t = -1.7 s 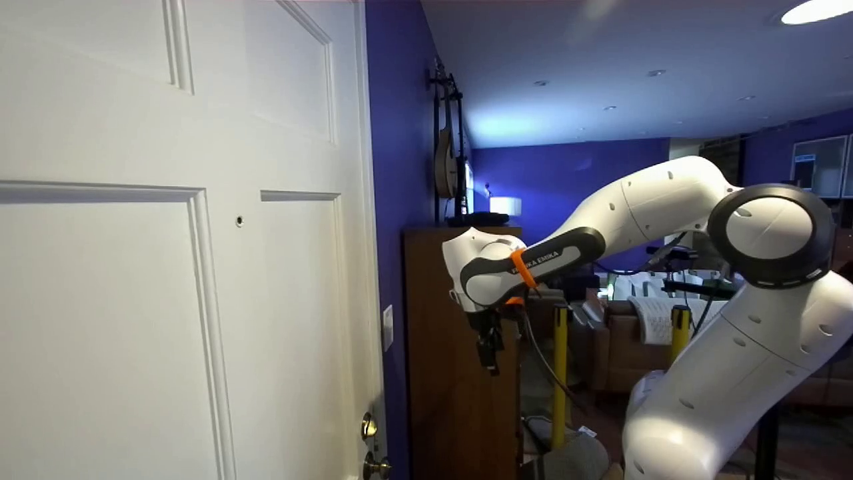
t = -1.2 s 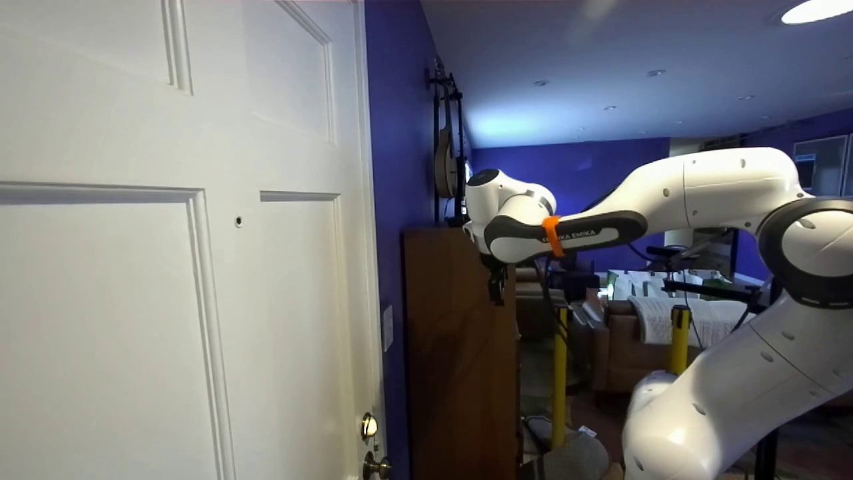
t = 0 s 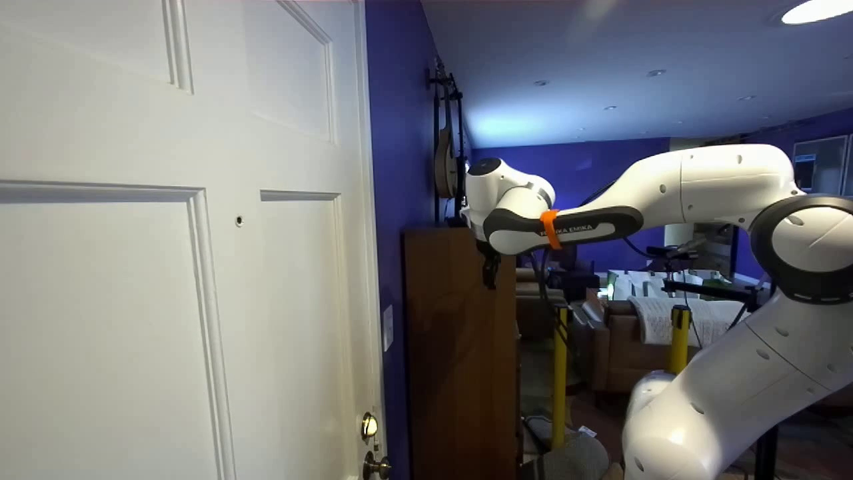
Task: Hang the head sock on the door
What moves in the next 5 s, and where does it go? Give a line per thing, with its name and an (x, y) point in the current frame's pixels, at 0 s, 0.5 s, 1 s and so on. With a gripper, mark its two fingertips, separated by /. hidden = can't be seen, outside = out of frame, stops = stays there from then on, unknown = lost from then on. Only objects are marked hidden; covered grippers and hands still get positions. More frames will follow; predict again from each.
gripper: (497, 261)/(492, 285) (484, 204)/(475, 226) (484, 201)/(473, 223) (487, 189)/(475, 208) (478, 188)/(470, 206) (477, 187)/(470, 205) (478, 192)/(469, 208) (483, 195)/(478, 211) (487, 202)/(482, 218) (481, 215)/(479, 222) (479, 217)/(479, 218)

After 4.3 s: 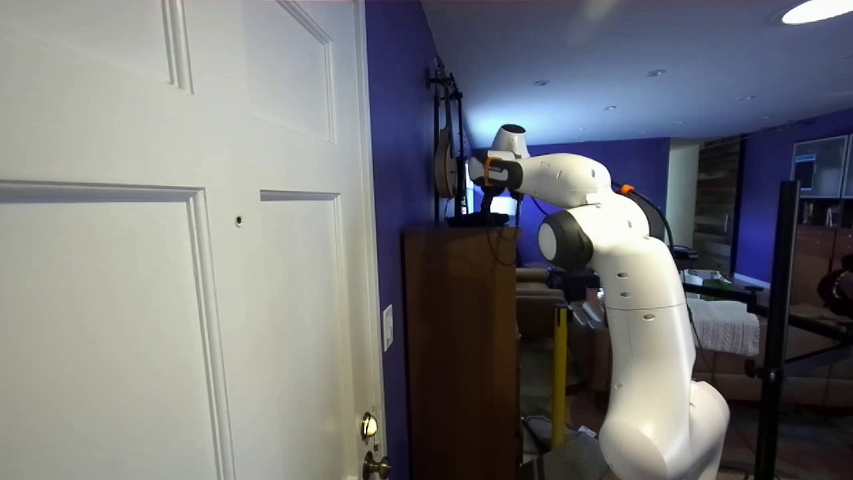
black head sock: (478, 220) (478, 220) (478, 220) (478, 220) (478, 221) (476, 221) (469, 224) (459, 235) (452, 253) (444, 271) (434, 296)
gripper: (484, 209)/(481, 220) (480, 219)/(479, 221) (479, 211)/(479, 213) (480, 212)/(477, 221) (476, 217)/(475, 223) (475, 222)/(475, 223) (469, 219)/(468, 219) (447, 231)/(447, 232) (439, 246)/(439, 246) (439, 246)/(439, 247) (427, 267)/(427, 267)

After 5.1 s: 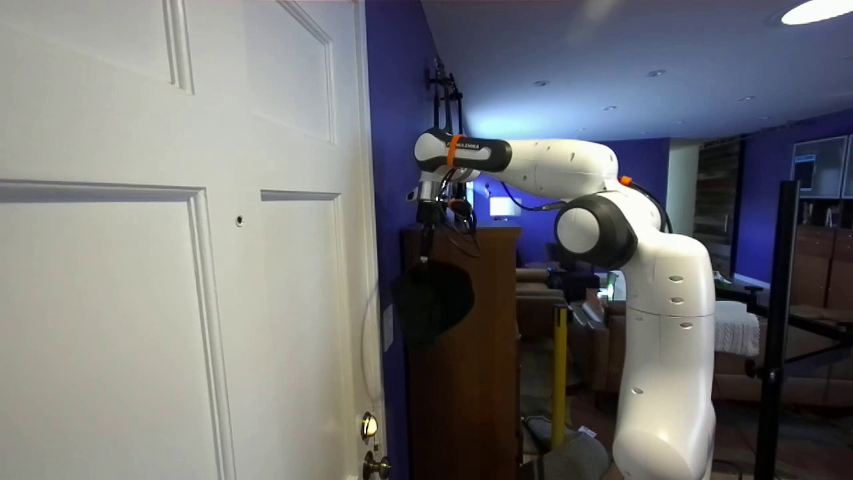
black head sock: (431, 303) (428, 327) (425, 352) (421, 378) (404, 423) (392, 460) (386, 471) hidden hidden hidden hidden
gripper: (425, 271)/(425, 271) (421, 308)/(421, 308) (424, 328)/(423, 328) (419, 345)/(419, 345) (402, 391)/(402, 392) (388, 437)/(389, 438) (386, 438)/(386, 439) (365, 471)/(365, 473) outside (356, 477)/(356, 479) outside

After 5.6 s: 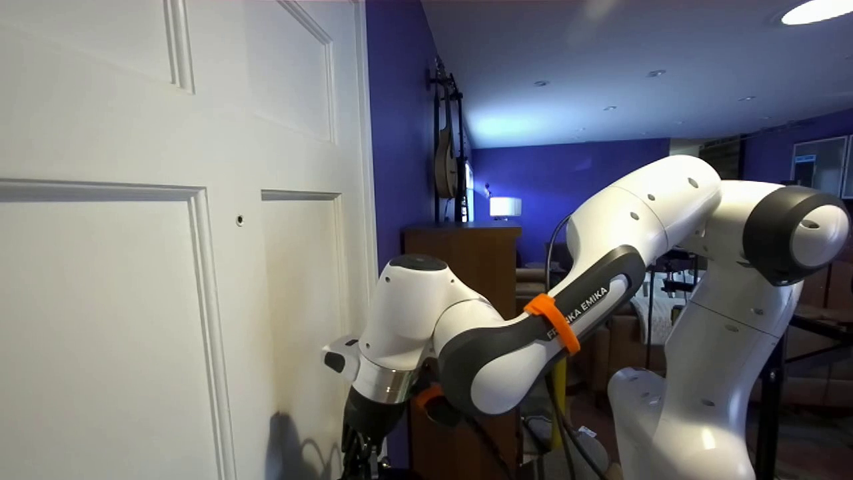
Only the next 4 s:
gripper: outside outside outside outside outside outside (299, 451)/outside (318, 394)/(308, 435) (334, 358)/(312, 385)

